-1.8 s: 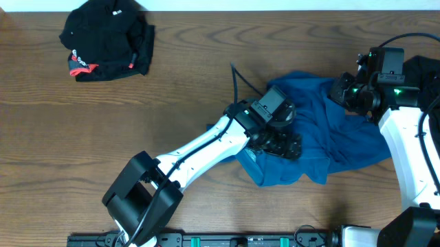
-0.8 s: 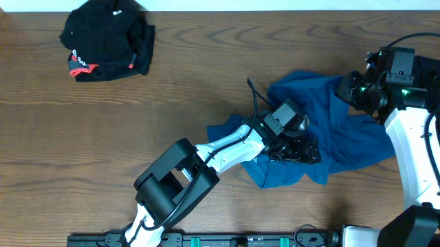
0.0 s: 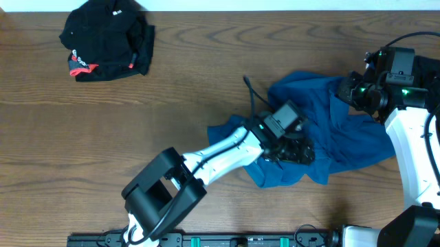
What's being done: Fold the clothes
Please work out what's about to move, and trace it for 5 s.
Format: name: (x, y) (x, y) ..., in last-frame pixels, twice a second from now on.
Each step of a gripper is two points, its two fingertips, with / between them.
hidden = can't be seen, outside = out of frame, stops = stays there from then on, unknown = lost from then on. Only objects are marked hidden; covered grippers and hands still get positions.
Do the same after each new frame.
blue t-shirt: (307, 130) (307, 130) (307, 130) (307, 130) (307, 130) (307, 130) (307, 130) (307, 132) (299, 132) (286, 140) (269, 136)
robot's left gripper: (297, 152)/(323, 157) (306, 156)/(332, 163) (310, 151)/(336, 157) (305, 151)/(331, 155) (308, 152)/(332, 155) (317, 152)/(320, 152) (312, 148)/(313, 148) (305, 141)/(306, 142) (259, 117)/(260, 117) (191, 112)/(192, 112) (140, 106)/(141, 106)
robot's right gripper: (341, 88)/(341, 88) (341, 89)/(341, 89) (341, 89)/(341, 89) (342, 89)/(342, 89) (342, 89)/(342, 89) (342, 90)/(342, 90) (346, 92)/(346, 92) (356, 96)/(356, 96) (371, 97)/(371, 97) (413, 85)/(413, 85) outside

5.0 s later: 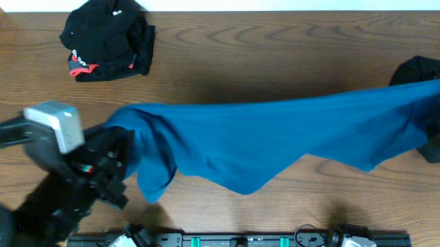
blue t-shirt: (269, 136) (272, 118) (278, 91) (272, 89) (269, 91) (268, 95) stops
robot's left gripper: (140, 106)/(141, 106) (138, 51)/(139, 51) (150, 1)/(151, 0) outside (173, 9)/(195, 8) (150, 12)/(187, 14) (192, 54)/(224, 65) (208, 82)/(237, 95) (222, 82)/(249, 99) (228, 92)/(258, 102) (229, 98)/(257, 106)
robot's right gripper: outside outside (412, 26)/(412, 26) (380, 25)/(380, 25) (344, 27)/(366, 39) (359, 15)/(394, 31) (355, 26)/(391, 42) (359, 28)/(395, 44) (362, 28)/(398, 44) stops

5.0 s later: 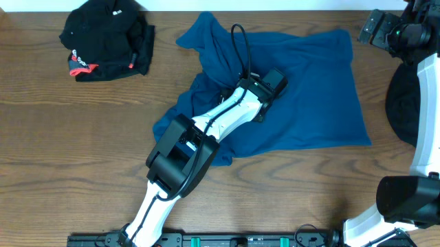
blue t-shirt: (268, 95) (268, 95) (268, 95) (268, 95) (268, 95) (266, 95) (263, 95) (260, 94) (256, 93) (250, 93) (248, 93)
robot's left gripper: (229, 98)/(257, 106) (223, 98)/(249, 103) (223, 99)/(248, 103) (225, 102)/(251, 105) (229, 98)/(254, 101) (221, 95)/(246, 96) (227, 95)/(240, 95) (221, 85)/(222, 85) (158, 52)/(159, 52) (116, 52)/(148, 53) (136, 85)/(173, 82)
robot's right gripper: (365, 28)/(401, 44) (364, 31)/(400, 47) (364, 32)/(400, 47) (364, 33)/(400, 48) (364, 33)/(400, 49) (364, 34)/(400, 49) (364, 34)/(400, 49) (363, 36)/(400, 52) (362, 39)/(398, 54) (358, 43)/(395, 58) (349, 74)/(385, 88)

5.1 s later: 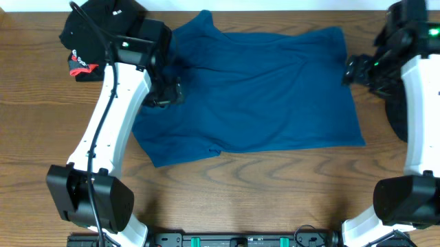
blue t-shirt: (247, 93) (247, 93) (247, 93) (247, 93) (247, 93) (249, 97) (251, 100) stops
robot's left gripper: (141, 95)/(178, 90) (182, 133)/(185, 133) (188, 134)/(189, 134) (182, 141)/(182, 140) (182, 146)/(182, 146) (180, 163)/(181, 163) (176, 178)/(176, 178) (175, 183)/(176, 183) (173, 135)/(174, 135) (180, 149)/(180, 149) (180, 150)/(181, 149)
robot's right gripper: (344, 81)/(377, 93) (323, 109)/(323, 109) (316, 122)/(316, 122) (315, 131)/(315, 131) (315, 138)/(315, 138) (324, 148)/(324, 148) (342, 159)/(342, 159) (358, 169)/(358, 169) (357, 122)/(358, 123) (348, 126)/(348, 126) (347, 132)/(347, 132)

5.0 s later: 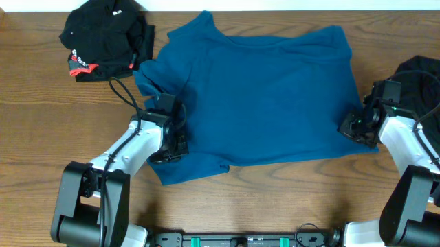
blue t-shirt: (252, 101) (252, 105) (252, 109) (253, 114) (257, 116) (257, 116) (257, 116) (254, 117) stops
robot's left gripper: (180, 149)/(181, 149) (181, 156)/(181, 156) (188, 170)/(189, 170) (180, 201)/(180, 201) (158, 174)/(158, 174) (182, 113)/(183, 113) (181, 121)/(182, 121) (149, 132)/(150, 131) (121, 128)/(125, 127) (134, 120)/(151, 113) (148, 161)/(170, 154)
robot's right gripper: (347, 131)/(347, 131) (343, 145)/(343, 145) (343, 155)/(343, 155) (350, 163)/(350, 163) (377, 156)/(377, 156) (357, 102)/(357, 102) (341, 101)/(341, 102) (345, 110)/(346, 110) (346, 109)/(351, 112) (323, 104)/(348, 113) (322, 114)/(353, 128)

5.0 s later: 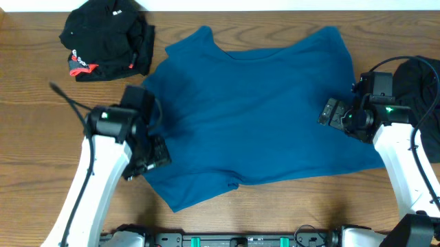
blue t-shirt: (253, 117) (253, 117) (253, 118) (252, 119) (251, 120) (248, 125) (248, 124) (250, 119) stops
robot's left gripper: (148, 161)/(170, 154) (165, 203)/(196, 189) (173, 216)/(200, 200) (180, 206)/(206, 190) (193, 202)/(196, 199) (189, 201)/(190, 201) (184, 186)/(185, 185) (174, 158)/(174, 157) (166, 152)/(176, 146) (163, 178)/(191, 161) (170, 158)/(197, 144)
robot's right gripper: (322, 114)/(353, 128) (323, 114)/(353, 129) (323, 116)/(353, 131) (323, 117)/(353, 132) (323, 118)/(353, 133) (323, 118)/(353, 133) (343, 129)/(373, 150) (348, 137)/(376, 161) (343, 152)/(367, 178) (342, 152)/(365, 178) (341, 156)/(365, 182)

